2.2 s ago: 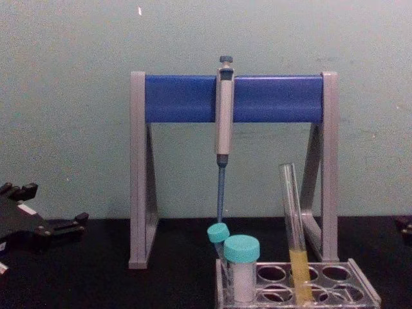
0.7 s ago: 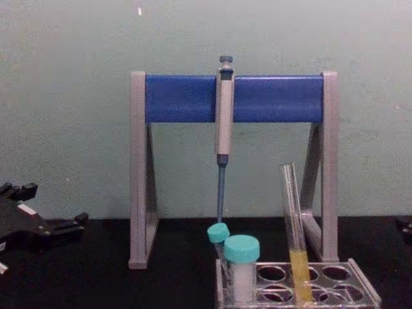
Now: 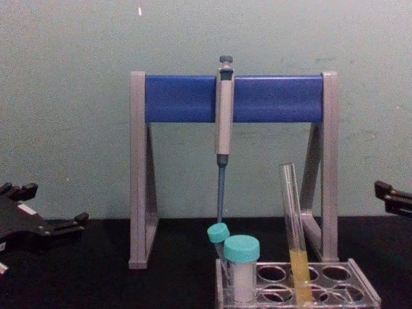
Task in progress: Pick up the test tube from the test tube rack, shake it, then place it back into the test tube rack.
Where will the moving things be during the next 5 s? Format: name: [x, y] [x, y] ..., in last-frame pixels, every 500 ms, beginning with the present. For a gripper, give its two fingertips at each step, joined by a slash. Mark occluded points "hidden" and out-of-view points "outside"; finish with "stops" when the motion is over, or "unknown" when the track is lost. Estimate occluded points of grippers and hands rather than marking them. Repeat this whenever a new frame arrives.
robot's right gripper: [378, 186]/outside [327, 181]/[371, 149] [284, 189]/[324, 161] [268, 192]/[309, 171] [260, 201]/[304, 179] [262, 206]/[307, 185] [265, 204]/[310, 184] [265, 205]/[311, 185] [265, 204]/[311, 184] [272, 201]/[303, 187] [283, 196]/[295, 191]

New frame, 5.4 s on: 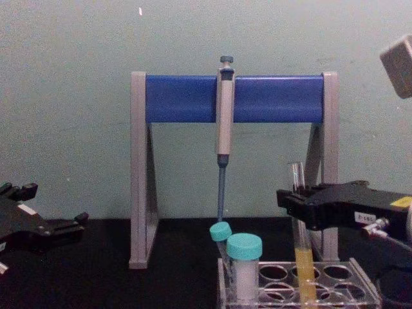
glass test tube with yellow liquid: [303, 240] [301, 234] [300, 198] [304, 168] [301, 158] [322, 150] [349, 142] [358, 135] [316, 140] [353, 161] [373, 145]
robot's right gripper: [283, 196]/[295, 191] [280, 191]/[292, 186] [285, 150]/[296, 146] [304, 104]/[316, 101] [292, 108]/[304, 105] [293, 112]/[303, 108] [357, 119]/[368, 113] [340, 89]/[353, 83] [297, 82]/[307, 81] [344, 109]/[353, 106] [351, 90]/[363, 84]

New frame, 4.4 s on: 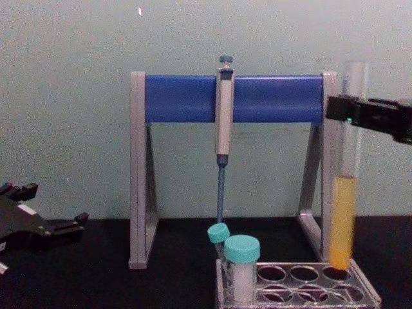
glass test tube with yellow liquid: [347, 165] [375, 143] [366, 153] [356, 163] [343, 153] [325, 152] [322, 175] [314, 186] [307, 196] [303, 209] [299, 221]
robot's right gripper: [329, 104]/[337, 102] [355, 95]/[367, 89] [297, 88]/[309, 85] [313, 115]/[322, 111] [339, 92]/[350, 88] [303, 100]/[313, 97] [308, 124]/[317, 120] [299, 137]/[309, 132] [292, 148]/[301, 143] [286, 162]/[296, 157] [283, 174]/[292, 170]

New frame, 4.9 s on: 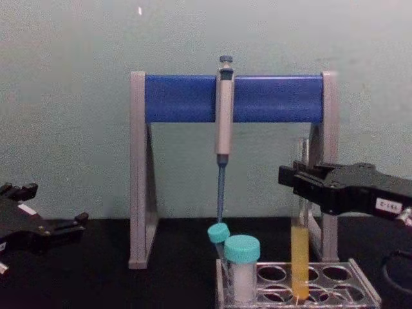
glass test tube with yellow liquid: [300, 219] [297, 230] [295, 239] [295, 240] stops
robot's right gripper: [284, 172]/[293, 167] [278, 184]/[287, 180] [275, 194]/[284, 189] [276, 197]/[285, 192] [276, 197]/[285, 192] [267, 200]/[290, 189] [261, 204]/[298, 185] [263, 190]/[301, 170] [317, 127]/[365, 113] [364, 198]/outside [360, 219]/[411, 209]

